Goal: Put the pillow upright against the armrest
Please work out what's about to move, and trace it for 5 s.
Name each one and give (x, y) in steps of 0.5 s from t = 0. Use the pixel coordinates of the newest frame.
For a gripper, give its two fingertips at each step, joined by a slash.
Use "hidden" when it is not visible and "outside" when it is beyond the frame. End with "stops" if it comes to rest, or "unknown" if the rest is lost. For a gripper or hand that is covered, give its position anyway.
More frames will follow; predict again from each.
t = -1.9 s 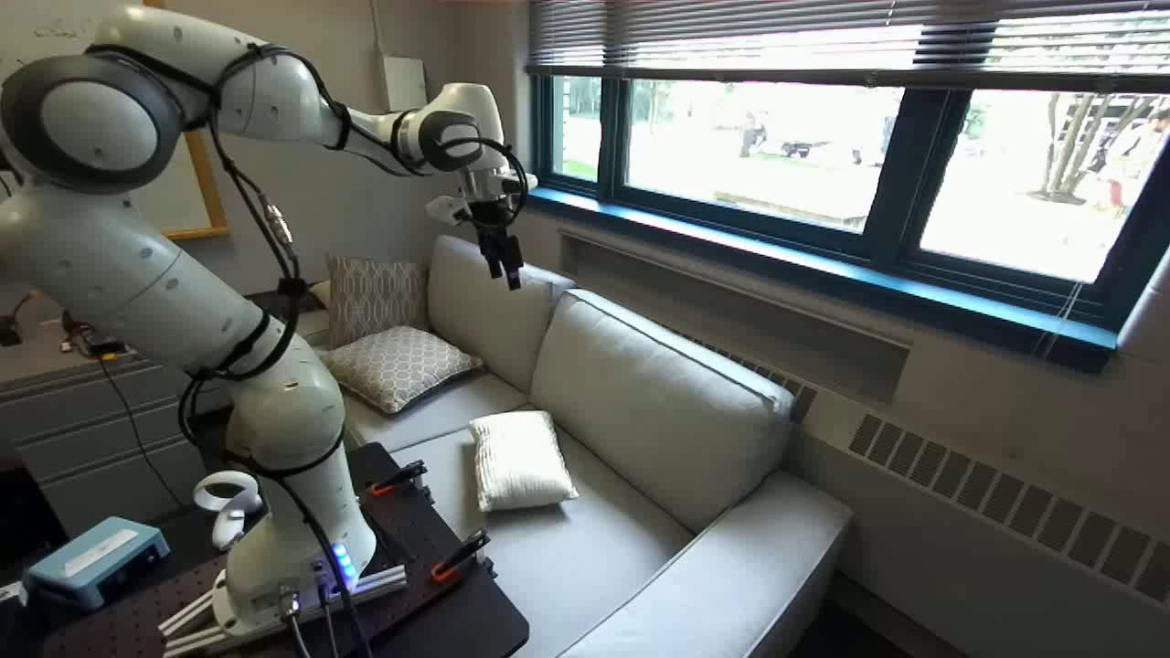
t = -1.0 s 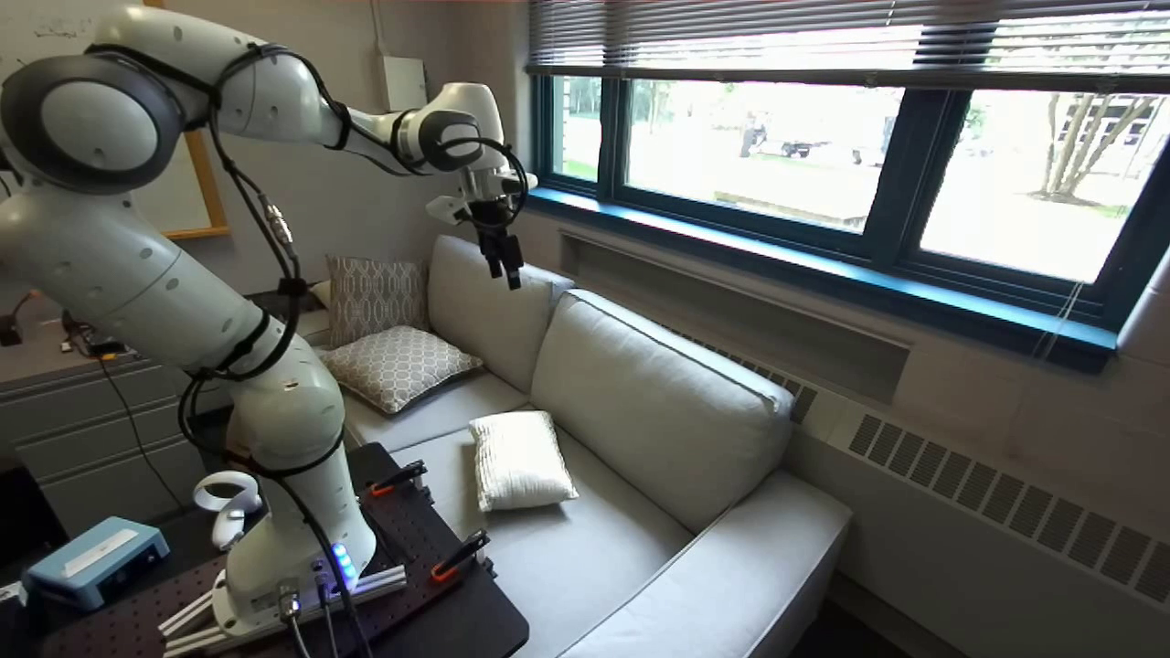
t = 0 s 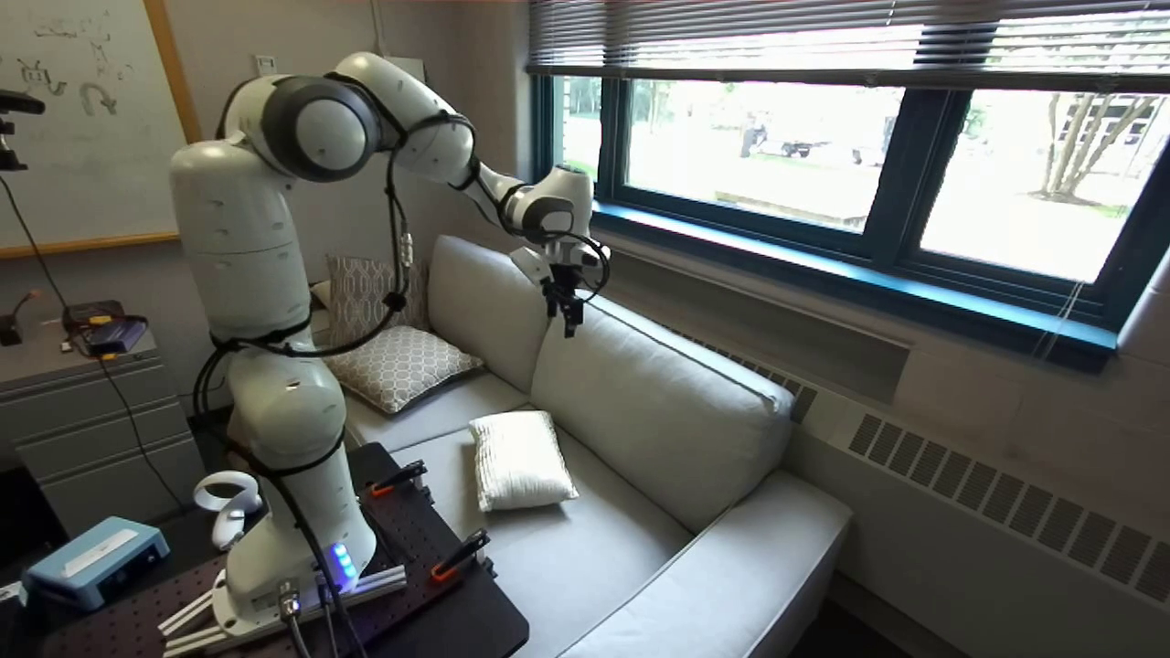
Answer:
gripper: (570, 335)/(554, 316) (564, 373)/(548, 355) (567, 373)/(551, 355) (579, 392)/(562, 371) (576, 431)/(560, 406) (562, 448)/(548, 422) (547, 458)/(534, 432) (558, 460)/(545, 435) (567, 475)/(557, 449) (558, 485)/(556, 458) (548, 496)/(551, 468)

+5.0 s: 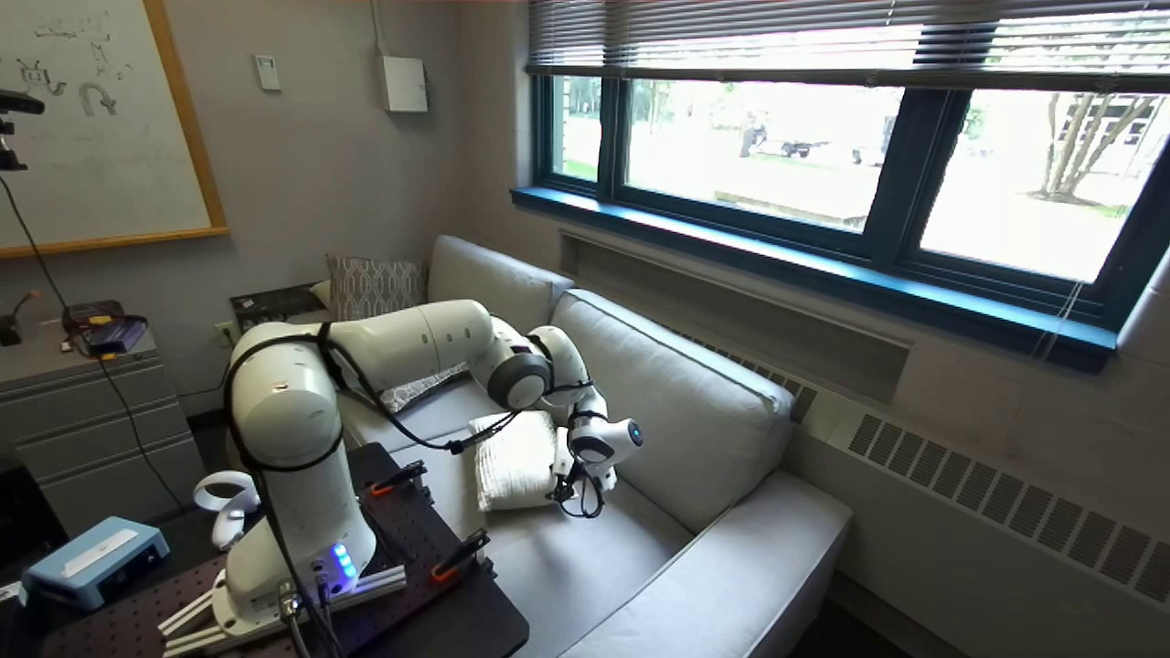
small white pillow: (521, 461) (518, 459) (518, 456) (525, 456) (547, 463) (573, 483) (586, 509) (591, 554) (605, 560) (621, 516) (639, 467)
gripper: (548, 496)/(551, 468) (534, 479)/(538, 456) (531, 469)/(532, 461) (550, 457)/(549, 455) (585, 459)/(585, 457) (604, 477)/(604, 474) (601, 497)/(602, 494) (608, 553)/(609, 549) (615, 558)/(617, 555) (636, 494)/(638, 491) (635, 426)/(636, 423)

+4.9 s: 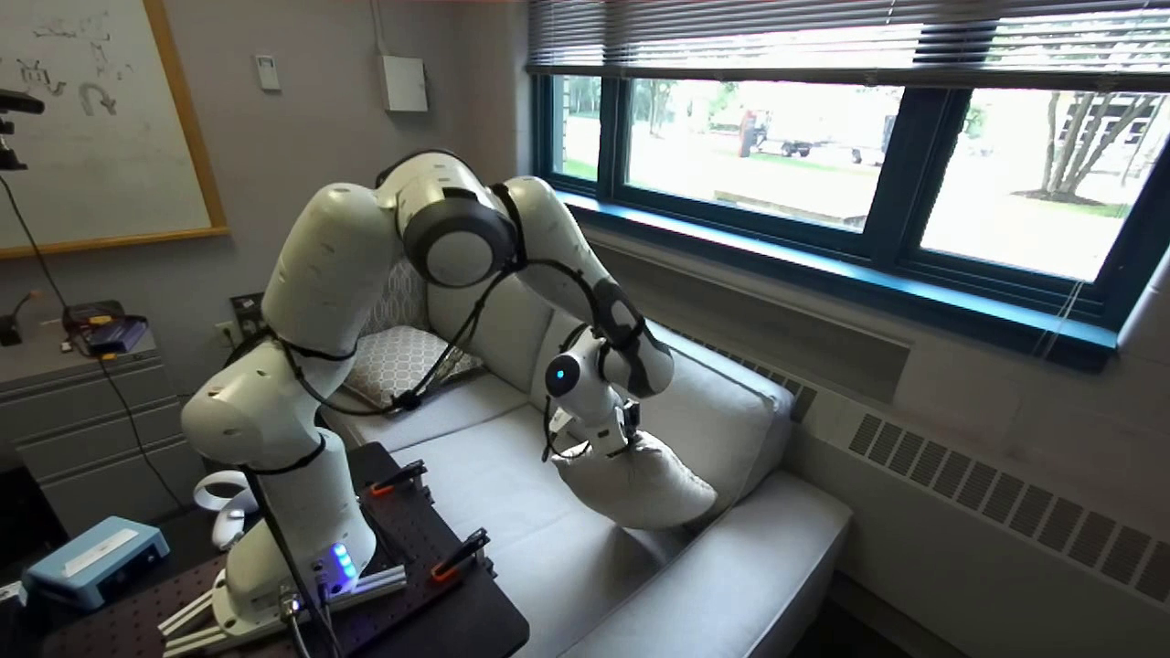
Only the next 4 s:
small white pillow: (631, 477) (662, 439) (658, 455) (652, 475) (653, 480) (635, 505) (622, 525) (617, 537) (616, 545)
gripper: (633, 443)/(635, 440) (656, 390)/(657, 387) (653, 426)/(654, 423) (652, 438)/(653, 435) (668, 429)/(669, 427) (624, 474)/(625, 471) (567, 518)/(572, 506) (554, 521)/(565, 493) (540, 493)/(546, 462)

